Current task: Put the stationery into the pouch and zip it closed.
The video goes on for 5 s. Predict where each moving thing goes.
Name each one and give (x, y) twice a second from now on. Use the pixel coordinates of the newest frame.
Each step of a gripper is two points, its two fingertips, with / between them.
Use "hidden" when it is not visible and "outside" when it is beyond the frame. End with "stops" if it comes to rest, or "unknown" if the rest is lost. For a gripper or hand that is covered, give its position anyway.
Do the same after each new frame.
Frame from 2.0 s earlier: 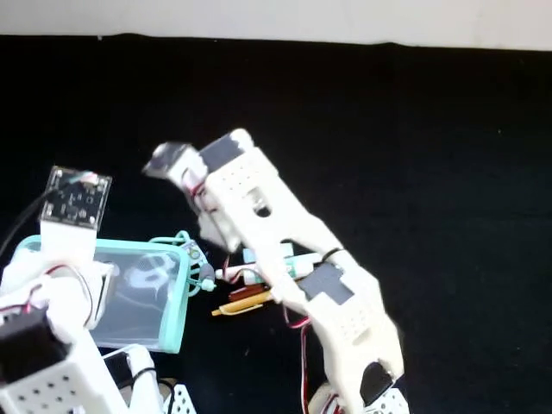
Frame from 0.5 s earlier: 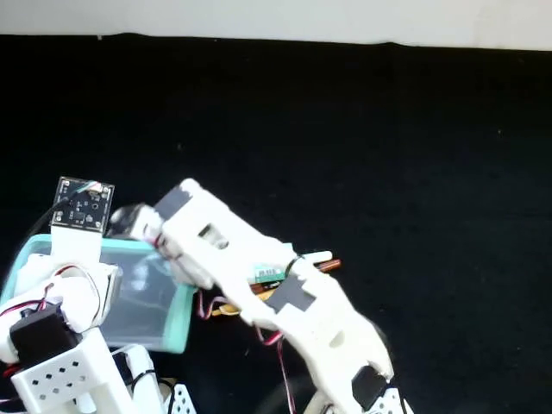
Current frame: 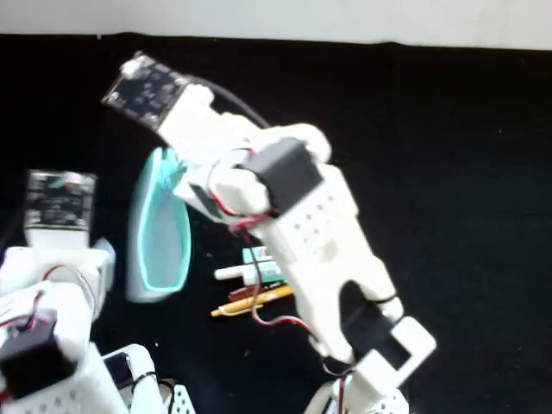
translucent teal zipper pouch: (159, 228) (190, 226) (212, 171) (234, 116) (241, 97) (241, 97) (243, 96) (247, 91) (251, 88) (255, 90) (240, 83)
left gripper: (103, 239)/(52, 246) (49, 181)/(0, 212) (104, 126)/(70, 143) (159, 72)/(140, 73) (215, 67)/(204, 62) (230, 76)/(222, 69) (241, 82)/(233, 73) (238, 88)/(231, 78) (237, 93)/(230, 82) (240, 90)/(236, 80) (223, 80)/(220, 70)
right gripper: (169, 175)/(175, 166) (195, 154)/(203, 145) (232, 112)/(241, 105) (270, 71)/(279, 65) (282, 57)/(292, 52) (282, 57)/(292, 52) (281, 57)/(291, 51) (280, 56)/(289, 51) (279, 58)/(292, 52) (280, 74)/(309, 64) (302, 101)/(338, 91)

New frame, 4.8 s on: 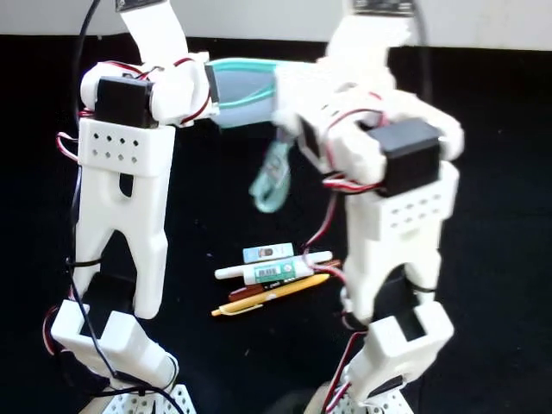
translucent teal zipper pouch: (257, 91) (216, 72) (216, 94) (216, 93) (216, 92) (216, 93) stops
green and white glue stick: (279, 272) (279, 272) (279, 272) (279, 272) hidden hidden hidden (241, 46) (221, 46) (194, 47) hidden
eraser in light blue sleeve: (268, 253) (268, 253) (268, 253) hidden hidden hidden hidden (256, 260) stops
left gripper: (241, 89)/(239, 78) (195, 67)/(192, 58) (202, 84)/(199, 74) stops
right gripper: (281, 83)/(319, 71) (332, 129)/(367, 121) (304, 210)/(328, 185) (284, 265)/(292, 230) (272, 285)/(272, 255) (260, 237)/(266, 217) (246, 159)/(261, 145) (232, 80)/(257, 73) (206, 49)/(235, 45) (182, 55)/(209, 51) (203, 71)/(231, 71)

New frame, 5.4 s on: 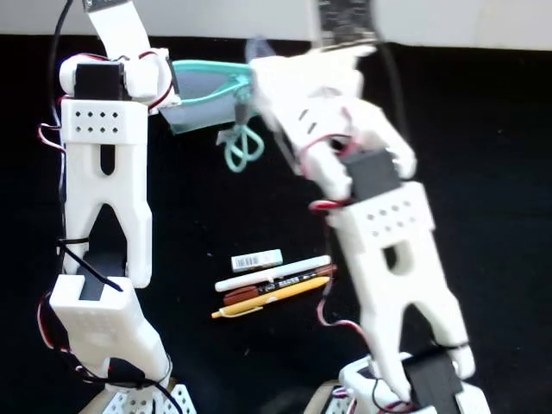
eraser in light blue sleeve: (256, 260) hidden hidden hidden (245, 276) (245, 279) (248, 281) hidden hidden hidden hidden
yellow pen: (271, 298) (271, 298) (271, 298) (271, 297) (271, 295) (271, 295) (271, 296) (272, 297) (273, 300) (278, 310) (279, 313)
right gripper: (253, 40)/(285, 53) (253, 190)/(272, 157) (252, 278)/(259, 229) (246, 275)/(250, 251) (239, 272)/(251, 262) (240, 274)/(258, 266) (247, 284)/(264, 266) (257, 294)/(263, 257) (261, 297)/(258, 264) (262, 292)/(254, 279) (235, 267)/(235, 252)

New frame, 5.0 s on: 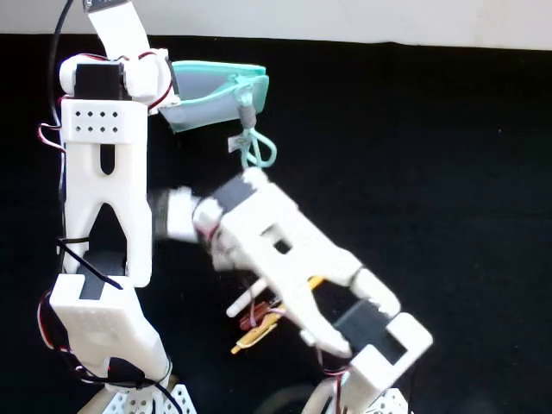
translucent teal zipper pouch: (216, 95) (216, 95) (216, 95) (216, 95) (216, 95) (216, 95) (216, 95) (213, 93) (212, 93) (195, 87) (210, 91)
eraser in light blue sleeve: hidden (204, 81) (205, 66) (205, 52) hidden hidden hidden hidden hidden hidden hidden
left gripper: (204, 85)/(201, 75) (204, 85)/(201, 75) (204, 85)/(201, 75) (204, 85)/(201, 75) (204, 85)/(201, 75) (204, 84)/(201, 75) (204, 84)/(201, 74) (201, 82)/(198, 73) (201, 82)/(198, 72) (176, 76)/(172, 66) (198, 79)/(196, 70)
right gripper: (235, 267)/(235, 252) (191, 89)/(215, 76) (191, 71)/(216, 63) (190, 53)/(217, 49) (184, 44)/(222, 45) (181, 39)/(225, 44) (195, 62)/(221, 62) (229, 33)/(243, 32) (232, 112)/(244, 105) (216, 241)/(221, 229) (251, 261)/(254, 247)

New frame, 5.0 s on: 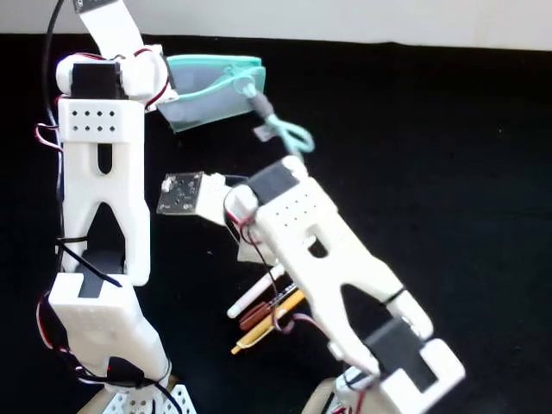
white pen: (271, 275) (271, 275) (271, 275) (271, 275) (269, 276) (274, 254) (292, 200) (298, 149) (256, 106) (214, 64) (197, 50)
right gripper: (251, 261)/(254, 247) (266, 279)/(267, 246) (272, 292)/(262, 254) (273, 292)/(258, 262) (267, 287)/(256, 269) (268, 261)/(265, 249) (282, 201)/(287, 190) (285, 141)/(298, 132) (244, 85)/(259, 78) (203, 29)/(220, 24) (188, 6)/(207, 2)

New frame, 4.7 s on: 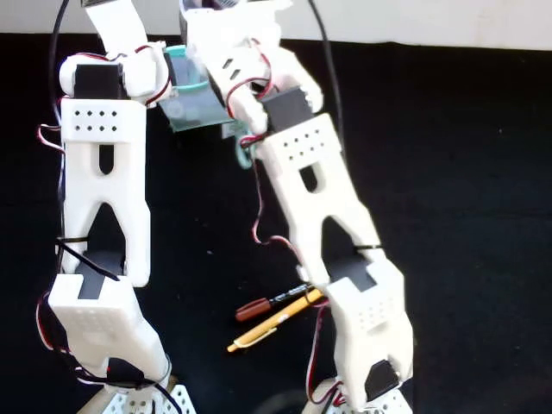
translucent teal zipper pouch: (212, 89) (212, 89) (212, 89) (213, 88) (222, 80) (227, 82) (233, 84) (238, 85) (240, 85) stops
white pen: (197, 47) (197, 52) (197, 56) (198, 85) (206, 79) (213, 81) (221, 82) (228, 84) (231, 84) (234, 85) (237, 85)
left gripper: (198, 75)/(196, 66) (198, 75)/(196, 66) (198, 75)/(196, 66) (200, 73)/(198, 64) (207, 71)/(205, 61) (214, 73)/(212, 63) (220, 75)/(219, 65) (227, 77)/(226, 67) (229, 78)/(229, 68) (231, 78)/(231, 69) (233, 79)/(234, 70)
right gripper: (186, 7)/(204, 3) (189, 5)/(209, 1) (191, 3)/(213, 0) (249, 46)/(272, 46) (316, 69)/(336, 63) (291, 83)/(311, 75) (267, 97)/(285, 87) (242, 110)/(259, 98) (258, 167)/(273, 154) (273, 223)/(286, 209) (288, 279)/(300, 265)

